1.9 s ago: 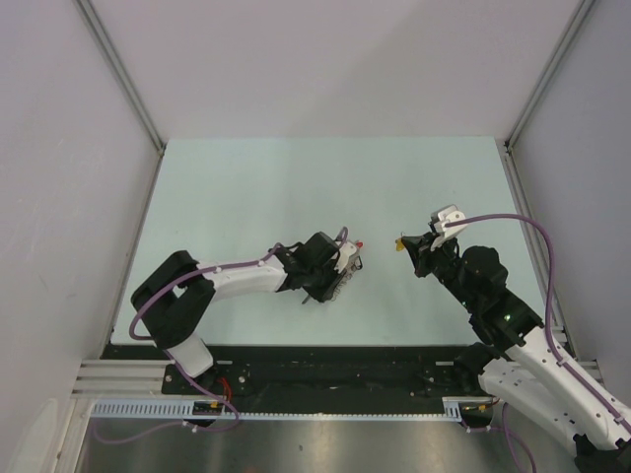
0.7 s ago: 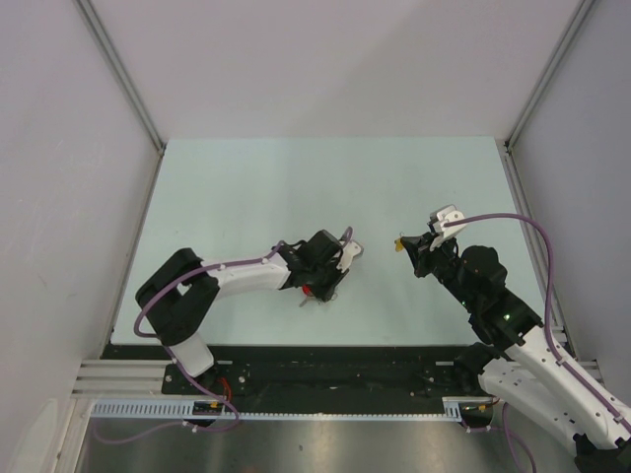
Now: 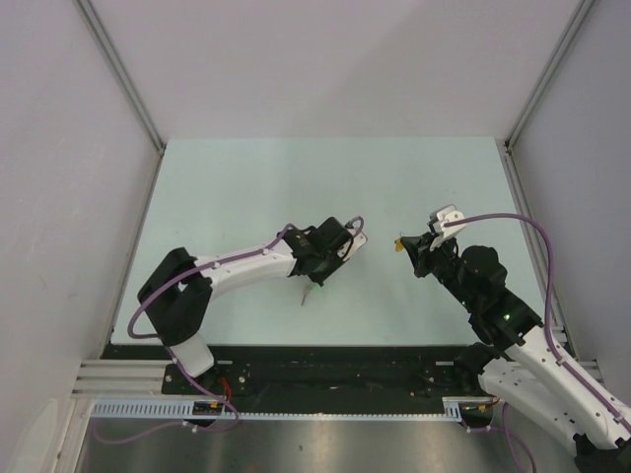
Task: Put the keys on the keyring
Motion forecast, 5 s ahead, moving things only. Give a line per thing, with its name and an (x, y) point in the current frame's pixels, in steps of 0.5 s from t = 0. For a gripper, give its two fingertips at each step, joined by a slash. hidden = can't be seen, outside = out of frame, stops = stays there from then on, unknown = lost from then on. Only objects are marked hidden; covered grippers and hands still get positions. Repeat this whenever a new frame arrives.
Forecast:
metal keyring holder with red handle and tagged keys: (318, 268) (317, 268) (315, 268) (316, 264) (319, 258) (320, 256) stops
robot's left gripper: (321, 274)/(321, 274) (324, 278)/(324, 278) (326, 277)/(326, 277) (321, 272)/(321, 272) (321, 270)/(323, 275) (313, 257)/(321, 265) (314, 273)/(319, 277) (315, 263)/(322, 269) (314, 269)/(321, 277) (319, 273)/(324, 279) (328, 279)/(328, 279)

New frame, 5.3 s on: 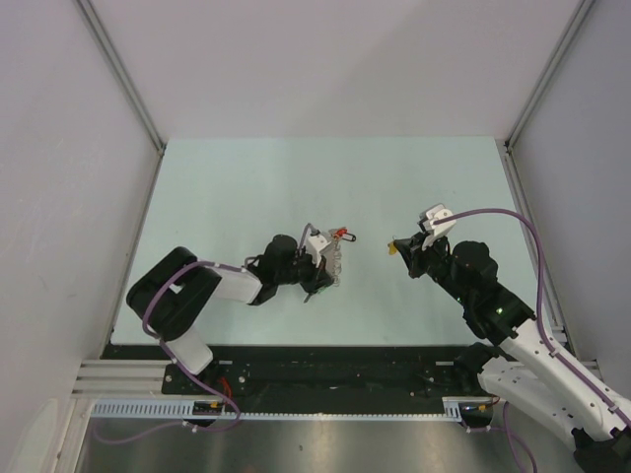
metal keyring holder with red handle and tagged keys: (327, 257) (332, 244) (340, 251) (342, 263) (342, 277) (343, 288) (342, 286) hidden (307, 229) (310, 241) (311, 246)
key with yellow tag: (392, 247) (388, 249) (371, 266) (360, 273) (352, 275) (345, 277) (349, 271) (374, 251) (385, 253) (392, 264) (389, 272)
robot's left gripper: (334, 279)/(334, 279) (335, 253)/(335, 253) (333, 242)/(333, 242) (333, 256)/(333, 256) (333, 260)/(333, 260) (331, 258)/(331, 258) (329, 251)/(329, 251) (308, 189)/(308, 189) (317, 246)/(317, 246) (320, 260)/(334, 272) (264, 208)/(295, 221)
robot's right gripper: (396, 241)/(396, 241) (393, 243)/(393, 243) (376, 257)/(376, 257) (357, 273)/(357, 273) (351, 269)/(351, 269) (346, 271)/(346, 271) (345, 268)/(345, 268) (379, 242)/(379, 242) (389, 248)/(389, 248) (395, 257)/(395, 257) (391, 267)/(391, 267)

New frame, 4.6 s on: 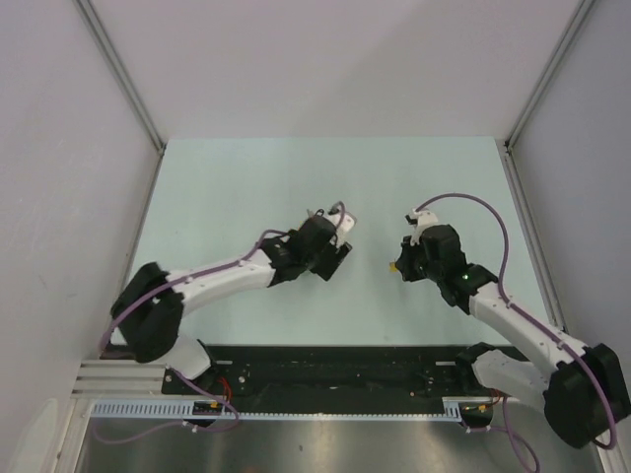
robot's left gripper: (314, 248)/(333, 263) (257, 212)/(289, 225) (254, 213)/(286, 228) (251, 211)/(283, 225) (247, 209)/(280, 223) stops
robot's right gripper: (397, 264)/(397, 264) (388, 265)/(388, 265) (381, 257)/(384, 256) (351, 247)/(359, 243) (330, 263)/(334, 259) (322, 264)/(325, 261) (323, 262)/(323, 262) (326, 262)/(332, 257) (313, 279)/(319, 270) (316, 272)/(320, 267) (322, 266)/(322, 266)

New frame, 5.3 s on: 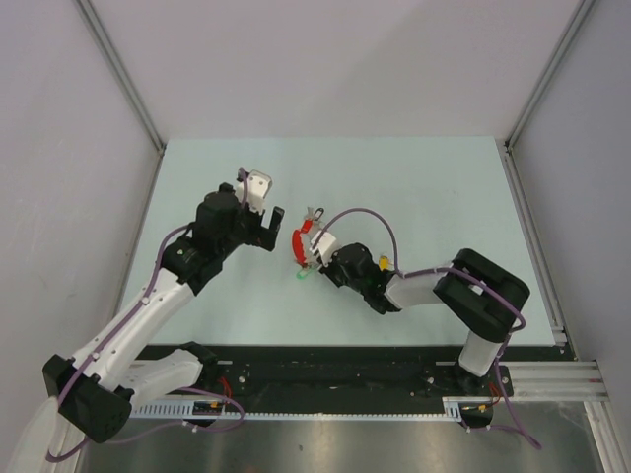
metal keyring holder with red handle and tagged keys: (311, 244) (321, 254) (325, 281) (328, 300) (327, 301) (326, 299) (322, 294) (315, 271) (309, 244) (313, 251) (320, 268)
robot's left gripper: (245, 209)/(278, 225) (265, 215)/(292, 238) (300, 239)/(308, 273) (321, 269)/(321, 289) (326, 282)/(326, 286) (323, 285)/(323, 285) (319, 280)/(319, 280) (322, 272)/(322, 272) (305, 212)/(305, 212) (320, 283)/(320, 283) (316, 285)/(324, 299)
robot's right gripper: (325, 262)/(325, 262) (328, 254)/(328, 254) (326, 277)/(326, 277) (326, 285)/(326, 285) (326, 285)/(326, 285) (332, 279)/(335, 269) (346, 261)/(366, 236) (346, 258)/(365, 238) (351, 252)/(374, 234) (357, 264)/(381, 248) (354, 276)/(374, 261)

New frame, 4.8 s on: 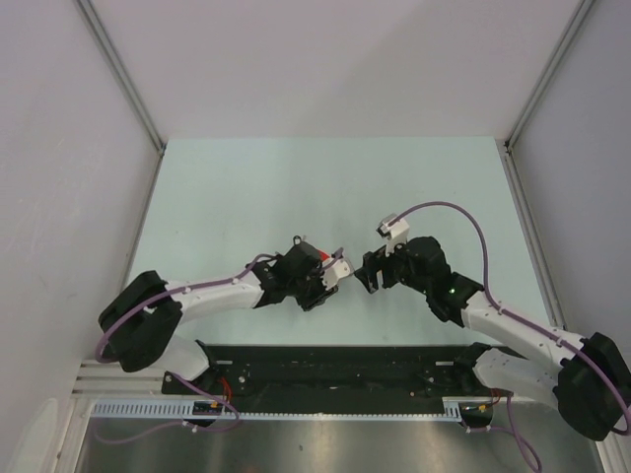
robot's left gripper: (319, 292)/(323, 301) (296, 265)/(314, 276) (302, 284)/(311, 288) (310, 291)/(313, 293) (314, 289)/(318, 291) (318, 287)/(318, 287) (306, 279)/(306, 279) (303, 278)/(303, 278) (305, 284)/(305, 284) stops
robot's right gripper: (355, 272)/(377, 258) (348, 282)/(363, 271) (339, 279)/(351, 269) (339, 278)/(351, 268) (339, 279)/(351, 268) (338, 281)/(350, 270) (328, 285)/(337, 274) (316, 308)/(321, 297) (325, 281)/(329, 270) (315, 281)/(316, 275) (310, 286)/(310, 282)

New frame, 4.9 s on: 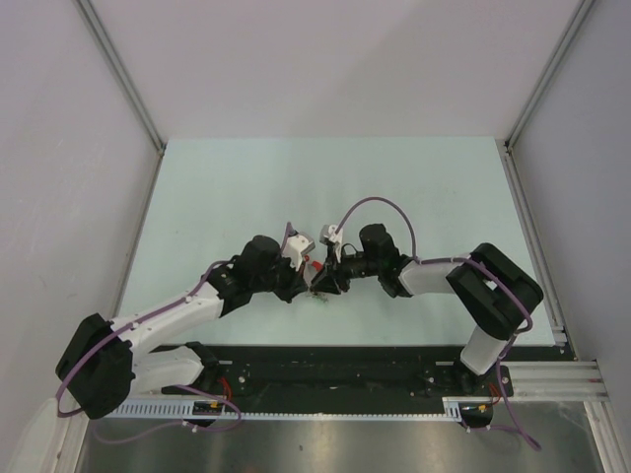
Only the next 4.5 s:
robot's left gripper: (308, 287)/(308, 287) (308, 288)/(308, 288) (297, 293)/(299, 294) (295, 285)/(307, 292) (305, 294)/(309, 301) (302, 297)/(304, 303) (305, 303)/(305, 303) (304, 294)/(304, 294) (300, 279)/(300, 279) (305, 272)/(305, 272)
robot's right gripper: (310, 287)/(311, 282) (308, 285)/(308, 285) (316, 282)/(317, 280) (337, 272)/(350, 260) (355, 267)/(371, 256) (366, 262)/(382, 252) (366, 262)/(382, 253) (365, 263)/(382, 253) (353, 267)/(366, 257) (328, 276)/(336, 267)

